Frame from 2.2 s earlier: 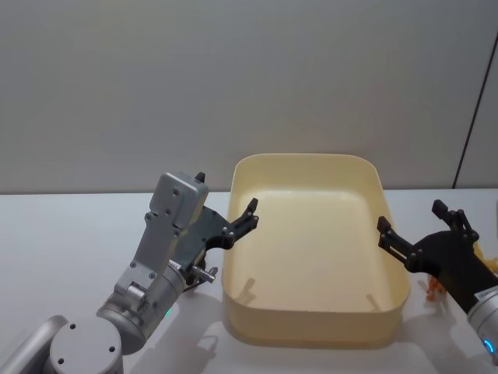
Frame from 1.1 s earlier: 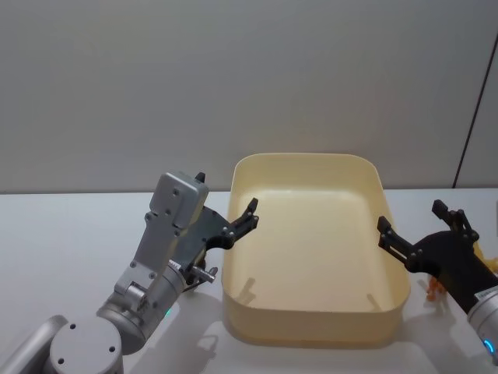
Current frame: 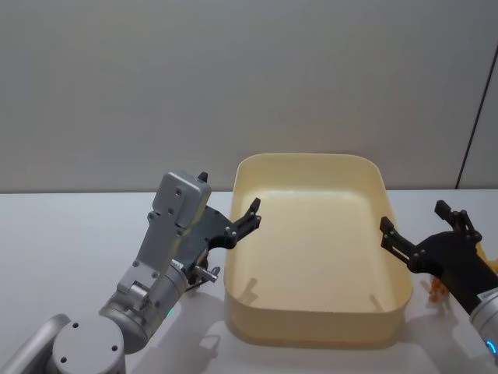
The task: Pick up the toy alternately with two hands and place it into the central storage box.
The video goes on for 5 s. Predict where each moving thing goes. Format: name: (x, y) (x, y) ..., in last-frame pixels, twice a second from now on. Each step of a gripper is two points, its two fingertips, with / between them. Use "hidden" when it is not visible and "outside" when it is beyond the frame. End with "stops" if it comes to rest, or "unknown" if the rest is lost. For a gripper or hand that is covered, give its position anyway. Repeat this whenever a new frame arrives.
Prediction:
yellow toy cow: (477, 260) (477, 260) (477, 260) (477, 260) (477, 260) (477, 260) (477, 260) (477, 260) (477, 255) (480, 234) (453, 206)
robot's right gripper: (382, 219)/(434, 202) (382, 232)/(434, 214) (435, 253)/(491, 236) (481, 276)/outside outside outside (462, 269)/outside (451, 263)/(488, 254) (459, 260)/(475, 256) (477, 230)/(494, 227) (468, 192)/(486, 188)

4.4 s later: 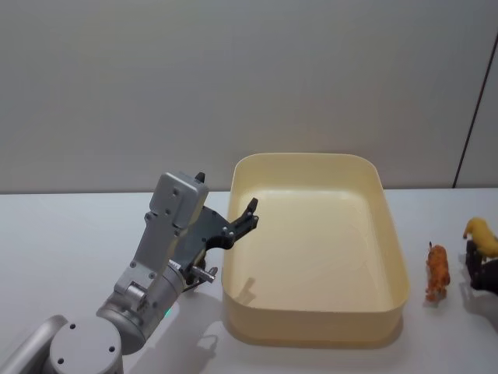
yellow toy cow: (486, 240) (459, 212) (432, 184) (330, 226) (288, 247) (284, 249) stops
robot's right gripper: (472, 240)/(489, 236) (476, 198)/(494, 195) (418, 182)/(434, 177) (333, 183)/(356, 172) (327, 185)/(368, 166) (404, 192)/(452, 177) (463, 228)/outside (471, 258)/outside (453, 265)/outside (430, 267)/(478, 258) (410, 268)/(457, 261)

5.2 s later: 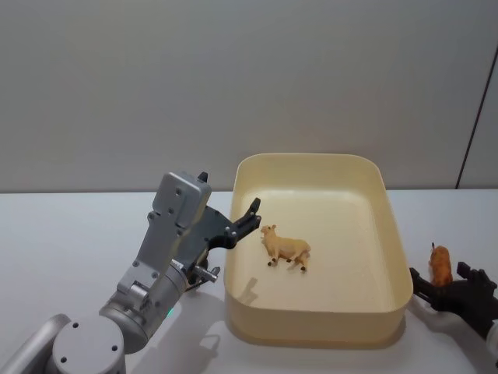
orange toy tiger: (437, 272) (438, 267) (438, 261) (451, 224) (425, 187) (383, 217) (339, 264) (321, 283) stops
robot's left gripper: (200, 177)/(250, 201) (200, 177)/(250, 201) (200, 177)/(250, 201) (200, 177)/(250, 201) (200, 177)/(250, 202) (200, 177)/(250, 201) (200, 177)/(250, 201) (200, 177)/(250, 201) (200, 177)/(250, 202) (200, 177)/(250, 202) (187, 196)/(237, 218)
robot's right gripper: (408, 269)/(454, 263) (413, 269)/(443, 265) (421, 264)/(442, 262) (438, 223)/(461, 222) (414, 184)/(436, 182) (349, 175)/(375, 169) (316, 176)/(359, 163) (341, 179)/(385, 168) (367, 185)/(412, 175) (374, 186)/(420, 177) (376, 187)/(422, 178)

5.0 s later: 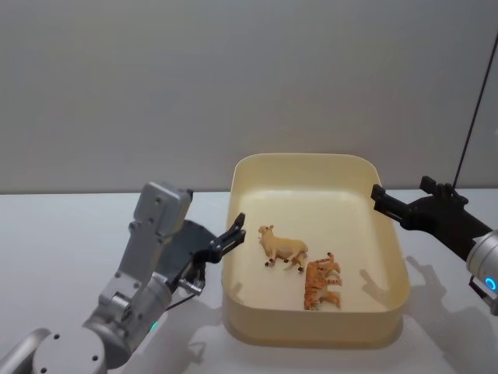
black toy animal: (198, 256) (198, 256) (198, 256) (198, 256) (198, 256) (197, 256) (195, 255) (192, 244) (191, 216) (210, 176) (236, 162)
robot's left gripper: (187, 196)/(237, 218) (167, 222)/(217, 241) (161, 243)/(208, 260) (157, 253)/(202, 269) (164, 251)/(207, 268) (174, 254)/(211, 269) (185, 258)/(203, 266) (184, 254)/(199, 259) (183, 221)/(197, 227) (203, 181)/(217, 189) (229, 160)/(240, 169)

